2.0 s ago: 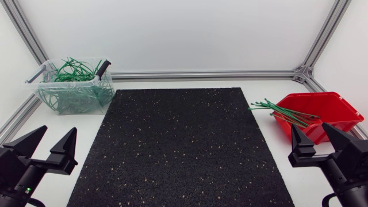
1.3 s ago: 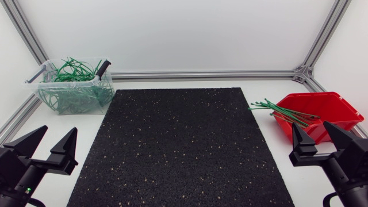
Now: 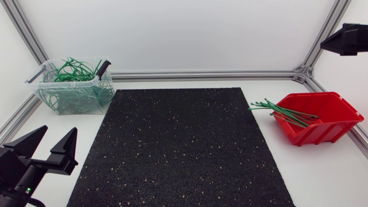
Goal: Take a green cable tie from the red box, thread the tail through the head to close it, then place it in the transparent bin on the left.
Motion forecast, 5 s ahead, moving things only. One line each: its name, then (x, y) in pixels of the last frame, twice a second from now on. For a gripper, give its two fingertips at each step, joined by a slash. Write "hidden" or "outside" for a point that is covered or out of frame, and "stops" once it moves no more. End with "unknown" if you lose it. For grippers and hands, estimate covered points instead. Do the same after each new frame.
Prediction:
robot's right gripper: (316, 45)/(349, 45) (303, 76)/(323, 64) (296, 108)/(302, 86) (292, 127)/(291, 105) (283, 129)/(283, 111) (277, 125)/(276, 116) (274, 125)/(274, 121) (276, 122)/(276, 119) (276, 123)/(276, 120) (276, 121)/(277, 118) (276, 120)/(276, 120)

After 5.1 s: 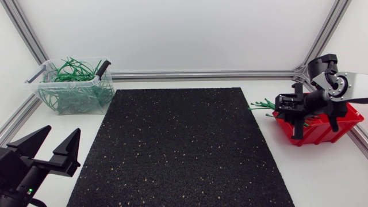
green cable tie: (287, 120) (292, 117) (283, 120) (274, 124) (266, 127) (231, 150) (211, 153) (208, 153) (209, 152) (201, 149) (195, 147)
robot's left gripper: (52, 127)/(83, 130) (52, 127)/(83, 130) (52, 127)/(83, 130) (52, 127)/(83, 130) (50, 127)/(81, 129) (52, 126)/(82, 130) (63, 119)/(86, 119) (89, 107)/(96, 107) (127, 98)/(129, 99) (167, 98)/(173, 98) (185, 99)/(194, 99)
robot's right gripper: (277, 119)/(277, 119) (284, 114)/(284, 114) (293, 83)/(293, 83) (272, 77)/(272, 77) (240, 96)/(240, 96) (199, 121)/(199, 121) (183, 119)/(183, 119) (185, 115)/(185, 115) (191, 110)/(191, 110) (183, 104)/(183, 104) (184, 100)/(184, 100)

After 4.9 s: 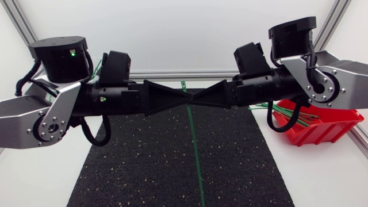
green cable tie: (195, 147) (195, 148) (195, 148) (195, 148) (190, 143) (190, 144) (187, 147) (187, 147) (189, 144) stops
robot's left gripper: (185, 99)/(194, 99) (186, 96)/(192, 95) (188, 97)/(191, 97) (189, 95)/(189, 95) (183, 90)/(183, 90) (184, 90)/(184, 90) (184, 94)/(184, 94) (184, 95)/(187, 93) (188, 91)/(191, 89) stops
robot's right gripper: (185, 101)/(185, 101) (185, 105)/(185, 105) (185, 103)/(185, 103) (186, 105)/(186, 105) (185, 107)/(186, 105) (181, 114)/(183, 112) (179, 114)/(180, 114) (180, 113)/(180, 113) (184, 109)/(184, 109) stops

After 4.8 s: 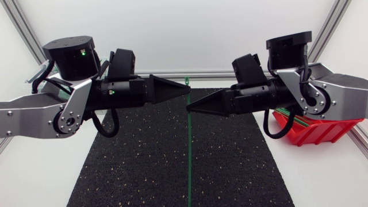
green cable tie: (190, 143) (189, 143) (188, 144) (177, 146) (164, 149) (158, 149) (156, 147) (156, 147) (157, 146) stops
robot's left gripper: (190, 91)/(192, 91) (190, 91)/(191, 91) (189, 91)/(190, 91) (181, 102)/(181, 102) (164, 100)/(164, 100) (160, 98)/(160, 98) (159, 96)/(159, 96) (160, 95)/(160, 95) (161, 94)/(161, 94) stops
robot's right gripper: (184, 109)/(184, 109) (184, 108)/(184, 108) (184, 108)/(184, 108) (189, 121)/(196, 118) (189, 129)/(204, 106) (204, 150)/(214, 121) (208, 155)/(217, 120) (197, 138)/(201, 99) (182, 155)/(167, 128) (168, 170)/(148, 164) (160, 180)/(141, 177)

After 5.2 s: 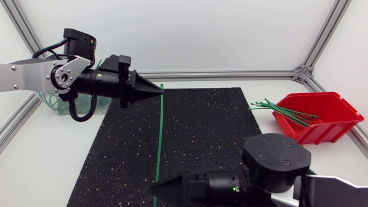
green cable tie: (160, 147) (160, 147) (160, 147) (160, 148) (160, 148) (164, 142) (169, 134) (174, 126) (175, 136) (174, 139) (172, 138)
robot's left gripper: (164, 94)/(164, 94) (164, 94)/(164, 94) (165, 94)/(165, 94) (165, 95)/(165, 95) (165, 96)/(165, 96) (166, 94)/(166, 94) (167, 94)/(167, 94) (168, 95)/(168, 95) (170, 99)/(170, 99) (172, 104)/(172, 104) (174, 107)/(174, 107)
robot's right gripper: (163, 189)/(144, 188) (160, 199)/(148, 199) (158, 191)/(152, 190) (157, 190)/(153, 189) (155, 192)/(152, 192) (154, 194)/(153, 194) (156, 166)/(156, 166) (165, 153)/(165, 153) (168, 171)/(168, 171) (165, 169)/(165, 169) (163, 151)/(163, 151)

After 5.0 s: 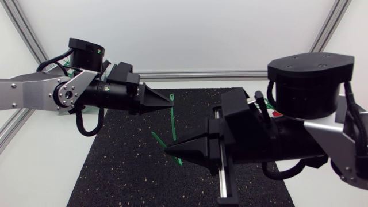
green cable tie: (172, 138) (178, 129) (178, 120) (181, 119) (189, 122) (193, 120) (192, 120) (193, 121) stops
robot's left gripper: (174, 107)/(174, 107) (179, 103)/(179, 103) (181, 103)/(181, 103) (178, 100)/(178, 100) (185, 99)/(185, 99) (185, 97)/(185, 97) (186, 95)/(186, 95) (186, 98)/(186, 98) stops
robot's right gripper: (163, 151)/(163, 151) (170, 131)/(170, 131) (164, 112)/(164, 112) (169, 101)/(169, 101) (177, 97)/(177, 97) (180, 92)/(180, 92) (178, 95)/(178, 95) (178, 90)/(178, 90) (177, 89)/(177, 89) (176, 92)/(176, 92) (178, 98)/(178, 98)

